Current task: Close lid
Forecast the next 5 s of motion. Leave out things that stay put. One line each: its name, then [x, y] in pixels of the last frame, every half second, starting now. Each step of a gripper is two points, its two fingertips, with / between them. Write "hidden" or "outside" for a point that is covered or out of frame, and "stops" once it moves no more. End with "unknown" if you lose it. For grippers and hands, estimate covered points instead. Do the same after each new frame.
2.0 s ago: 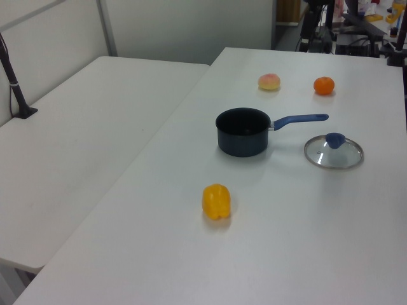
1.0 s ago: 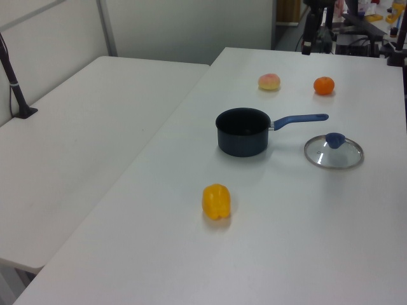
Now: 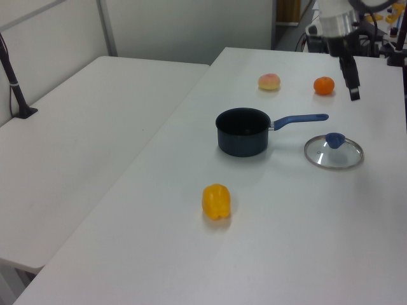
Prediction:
glass lid with blue knob: [334, 151] [334, 151] [334, 151] [334, 151] [334, 151] [334, 150] [345, 144] [350, 128] [321, 95] [276, 94] [257, 106]
gripper: [350, 86]/[355, 99] [356, 108]/[360, 122] [344, 122]/[347, 137] [337, 128]/[339, 144] [334, 131]/[336, 147] [335, 136]/[336, 148] [346, 130]/[348, 142] [350, 114]/[352, 125] [323, 80]/[323, 89] [278, 78]/[274, 86] [259, 95]/[255, 104]

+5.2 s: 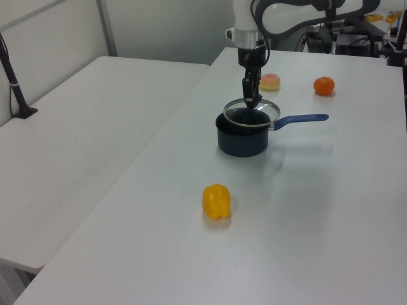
glass lid with blue knob: [252, 111] [246, 117] [243, 119] stops
gripper: [255, 98]/[251, 108] [249, 106]/[245, 116] [246, 107]/[243, 118] [244, 108]/[240, 118] [243, 108]/[240, 118] [245, 105]/[241, 116] [245, 106]/[242, 117] [246, 103]/[241, 119] [262, 83]/[256, 98] [299, 48]/[291, 61] [323, 36]/[314, 46]

